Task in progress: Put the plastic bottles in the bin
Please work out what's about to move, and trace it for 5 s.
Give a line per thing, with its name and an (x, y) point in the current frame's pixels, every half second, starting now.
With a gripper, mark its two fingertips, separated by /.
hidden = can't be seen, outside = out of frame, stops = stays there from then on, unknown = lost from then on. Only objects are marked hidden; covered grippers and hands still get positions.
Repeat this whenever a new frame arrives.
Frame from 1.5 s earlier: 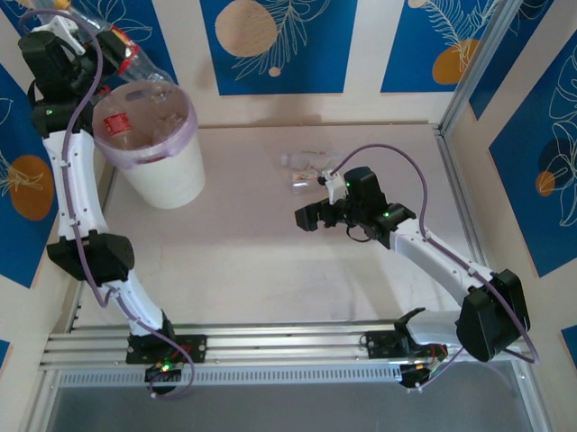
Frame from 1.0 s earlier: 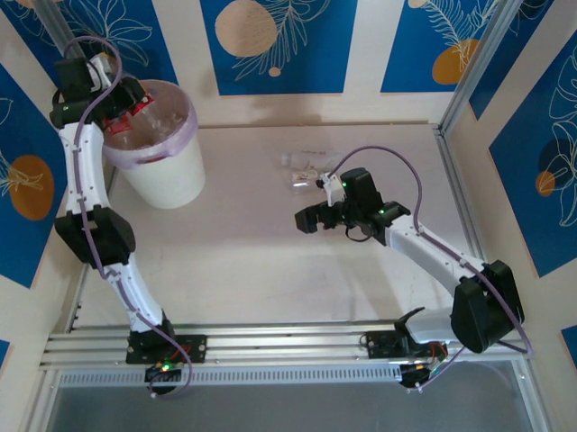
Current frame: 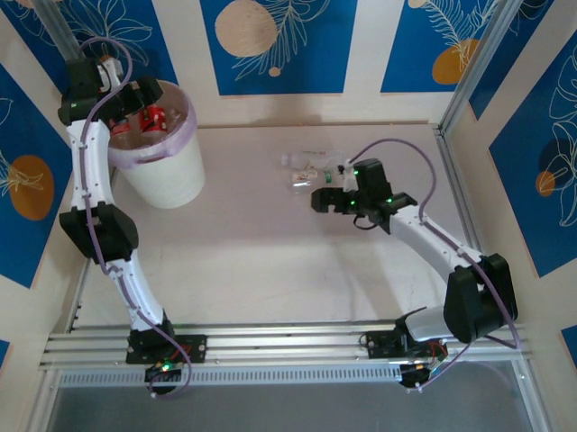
clear bottle with white label: (312, 161) (312, 161) (311, 160) (311, 160) (307, 168) (306, 170) (310, 160) (314, 147) (303, 155) (292, 162) (276, 139)
clear bottle with green band: (314, 181) (314, 181) (314, 181) (314, 181) (302, 191) stops
robot's left gripper: (132, 107)/(157, 91) (120, 106)/(150, 92) (160, 152)/(189, 142) (182, 158)/(211, 151) (210, 167)/(238, 161) (215, 166)/(242, 159) (221, 167)/(247, 159) (247, 167)/(267, 155) (286, 176)/(300, 164) (292, 172)/(301, 164) (288, 159)/(299, 153)
robot's right gripper: (315, 200)/(342, 200) (332, 174)/(357, 180) (320, 144)/(344, 140) (315, 157)/(336, 153) (310, 180)/(329, 175) (309, 182)/(328, 178) (315, 181)/(330, 178) (320, 164)/(335, 162) (300, 183)/(313, 182) (294, 183)/(308, 182) (303, 180)/(321, 175)

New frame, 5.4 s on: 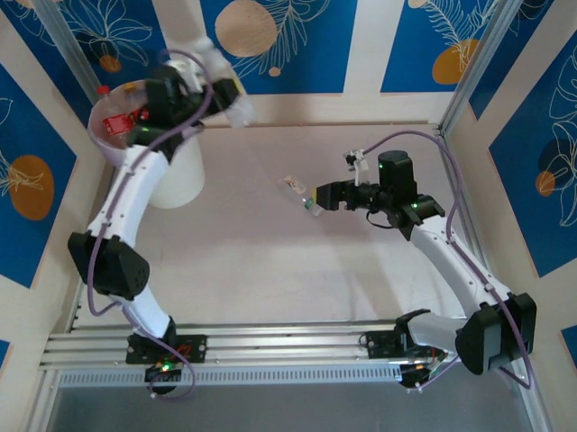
clear bottle with white label: (225, 83) (120, 61) (147, 88) (163, 105) (164, 114) (162, 118) stops
clear bottle with green band: (298, 193) (298, 193) (298, 193) (298, 193) (298, 193) (298, 193) (298, 193) (299, 192) (300, 188) (298, 185) (287, 185)
robot's left gripper: (225, 93)/(237, 87) (120, 71)/(133, 60) (154, 109)/(165, 100) (160, 116)/(180, 104) (149, 112)/(175, 100) (134, 119)/(164, 109) (159, 165)/(185, 153) (204, 187)/(228, 179) (230, 200)/(249, 189) (247, 199)/(263, 186) (269, 195)/(281, 182)
robot's right gripper: (314, 193)/(333, 189) (317, 202)/(338, 199) (317, 209)/(339, 205) (318, 211)/(343, 208) (320, 208)/(345, 205) (312, 200)/(338, 192) (298, 204)/(320, 194) (299, 213)/(318, 204) (304, 212)/(317, 206) (301, 205)/(312, 200) (287, 211)/(296, 206)

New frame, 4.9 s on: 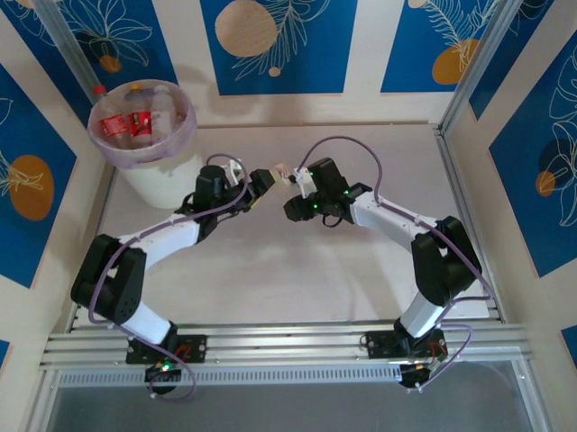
clear bottle with green band: (288, 185) (284, 184) (284, 173) (240, 112) (175, 81) (127, 109) (134, 117) (138, 120) stops
robot's left gripper: (263, 194)/(276, 180) (279, 191)/(285, 183) (280, 186)/(287, 179) (261, 115)/(270, 110) (127, 82)/(137, 73) (117, 114)/(127, 104) (121, 130)/(140, 110) (105, 110)/(123, 97) (131, 123)/(144, 115) (114, 117)/(145, 102) (136, 173)/(176, 170)
robot's right gripper: (289, 210)/(299, 205) (283, 209)/(293, 204) (280, 211)/(299, 201) (310, 202)/(332, 192) (313, 213)/(334, 205) (317, 219)/(338, 210) (317, 219)/(338, 210) (318, 219)/(339, 210) (318, 219)/(339, 210) (320, 216)/(341, 207) (344, 188)/(374, 183)

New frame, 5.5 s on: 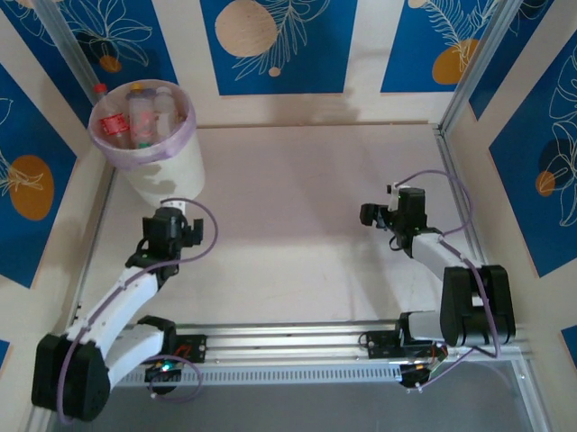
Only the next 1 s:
robot's left gripper: (157, 220)/(192, 221) (155, 219)/(188, 218) (166, 212)/(197, 211)
robot's right gripper: (368, 210)/(398, 212) (366, 198)/(395, 198) (365, 202)/(394, 201)

